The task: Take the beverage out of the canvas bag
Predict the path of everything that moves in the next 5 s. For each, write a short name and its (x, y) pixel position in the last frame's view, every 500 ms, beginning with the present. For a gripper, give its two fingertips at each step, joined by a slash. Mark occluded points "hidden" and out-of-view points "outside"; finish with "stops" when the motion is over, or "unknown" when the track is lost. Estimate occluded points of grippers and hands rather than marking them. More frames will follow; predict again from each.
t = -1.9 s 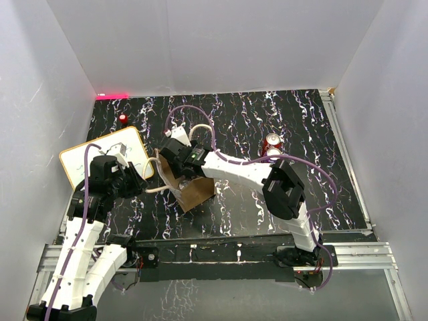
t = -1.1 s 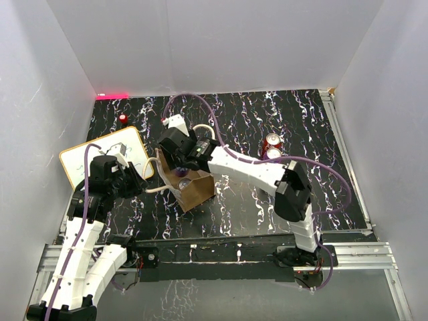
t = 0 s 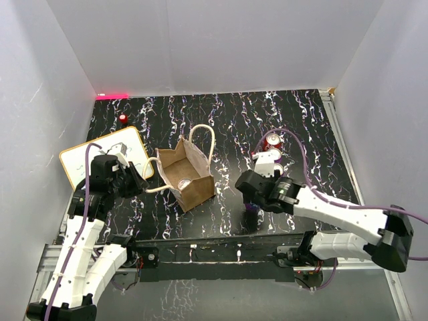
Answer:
purple soda can: (253, 202) (266, 199) (270, 196) stops
robot's right gripper: (250, 192)/(268, 190) (265, 189)/(282, 193) (268, 185)/(285, 189) (267, 184)/(286, 188) (257, 172)/(283, 176) (189, 174)/(207, 163) (176, 181)/(192, 169) (176, 188)/(195, 174) (180, 189)/(196, 177) (181, 189)/(194, 179) (181, 186)/(195, 176)

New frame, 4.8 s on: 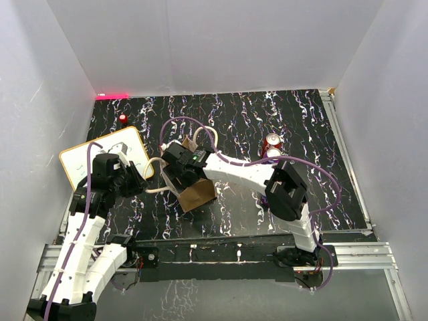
red cola can: hidden hidden hidden (188, 168) (194, 162) (213, 173) (242, 202) (263, 220) (269, 214) (267, 211) (267, 210)
robot's left gripper: (146, 184)/(148, 184) (146, 184)/(148, 184) (146, 184)/(148, 183) (146, 184)/(147, 183) (146, 184)/(147, 183) (146, 184)/(147, 183) (146, 184)/(148, 184) (146, 184)/(148, 184) (146, 184)/(147, 183) (146, 184)/(147, 183) (139, 187)/(157, 181)
robot's right gripper: (181, 188)/(195, 178) (185, 179)/(200, 171) (182, 171)/(197, 164) (177, 159)/(192, 153) (189, 151)/(205, 144) (206, 162)/(222, 156) (237, 187)/(254, 184) (253, 212)/(271, 213) (265, 202)/(283, 206) (263, 200)/(281, 205) (260, 197)/(285, 205)

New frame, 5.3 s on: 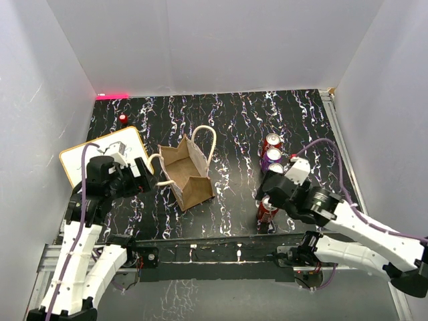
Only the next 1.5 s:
robot's left gripper: (136, 184)/(157, 179) (131, 140)/(154, 136) (117, 99)/(142, 99) (106, 104)/(133, 105)
robot's right gripper: (260, 190)/(285, 197) (272, 171)/(297, 176) (258, 138)/(284, 136) (269, 128)/(293, 125)

